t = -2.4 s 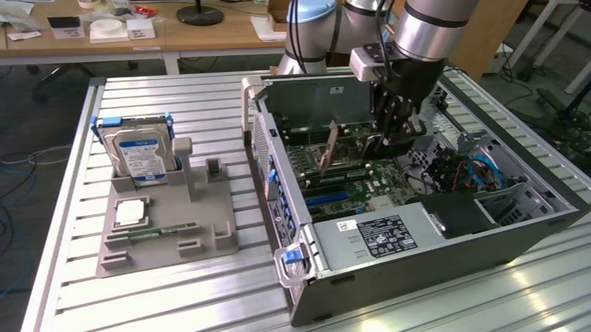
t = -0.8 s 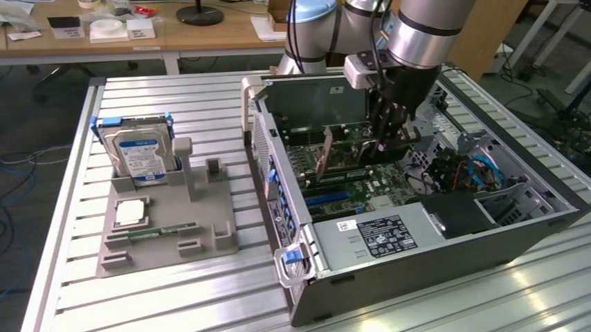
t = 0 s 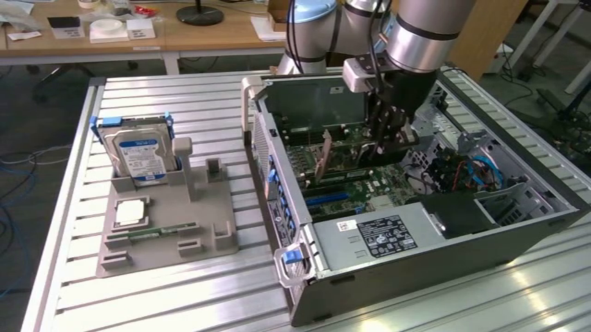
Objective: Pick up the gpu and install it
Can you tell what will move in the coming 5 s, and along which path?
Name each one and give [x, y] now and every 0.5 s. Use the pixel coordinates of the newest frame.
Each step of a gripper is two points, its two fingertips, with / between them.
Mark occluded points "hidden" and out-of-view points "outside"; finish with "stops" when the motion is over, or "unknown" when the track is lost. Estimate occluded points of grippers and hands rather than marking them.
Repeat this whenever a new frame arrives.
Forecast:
graphics card: [362, 156] [360, 157] [358, 158] [356, 160] [355, 161] [354, 162] [352, 164] [351, 165] [350, 166] stops
gripper: [371, 151]/[375, 158] [369, 151]/[373, 159] [369, 152]/[373, 160] [366, 153]/[370, 160] [364, 154]/[368, 161] [362, 156]/[366, 163] [362, 156]/[366, 163] [361, 157]/[365, 164] [360, 159]/[364, 166] [359, 161]/[363, 169] [358, 164]/[361, 171]

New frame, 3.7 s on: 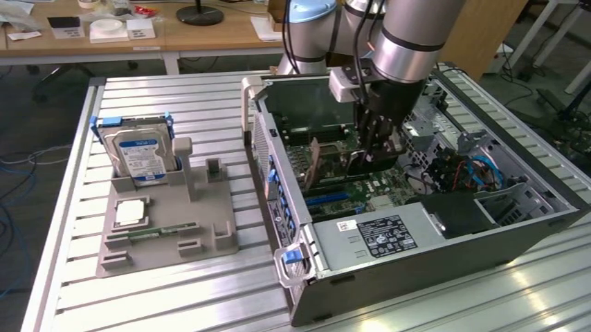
graphics card: [351, 165] [350, 167] [349, 168] [348, 170] [347, 171] [346, 173] [344, 174] [343, 175] [342, 176] stops
gripper: [361, 158]/[365, 165] [360, 160]/[364, 167] [359, 162]/[362, 169] [357, 165]/[361, 172] [356, 166]/[360, 173] [355, 166]/[359, 174] [350, 167]/[354, 175] [350, 168]/[353, 176] [349, 169]/[353, 177] [347, 170]/[350, 178] [345, 172]/[349, 180]

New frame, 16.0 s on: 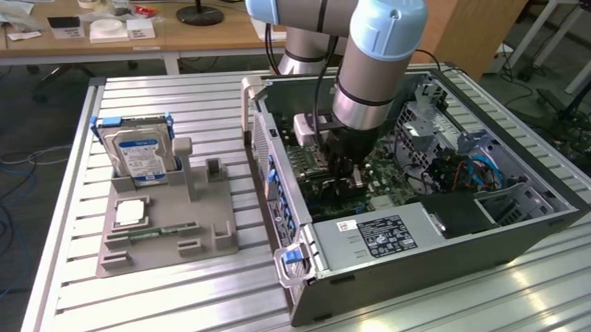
gripper: [332, 186]/[336, 196] [330, 181]/[338, 200] [330, 180]/[338, 201] [331, 176]/[340, 197] [332, 172]/[341, 193] [334, 167]/[342, 189] [334, 165]/[343, 186] [335, 164]/[343, 186] [335, 164]/[344, 185] stops

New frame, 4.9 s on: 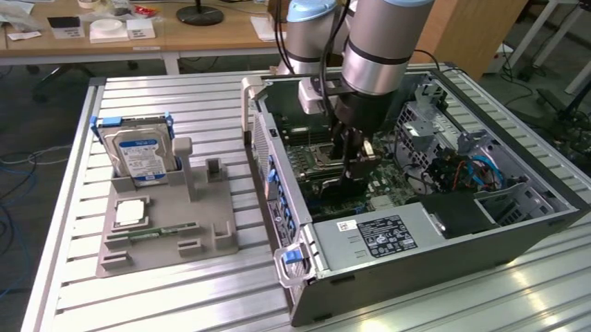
gripper: [336, 160]/[345, 181] [336, 159]/[345, 181] [336, 159]/[345, 180] [336, 159]/[345, 180] [337, 155]/[347, 176] [337, 154]/[347, 176] [337, 154]/[347, 176] [337, 154]/[347, 176] [339, 159]/[344, 172] [340, 163]/[343, 168] [341, 166]/[342, 166]

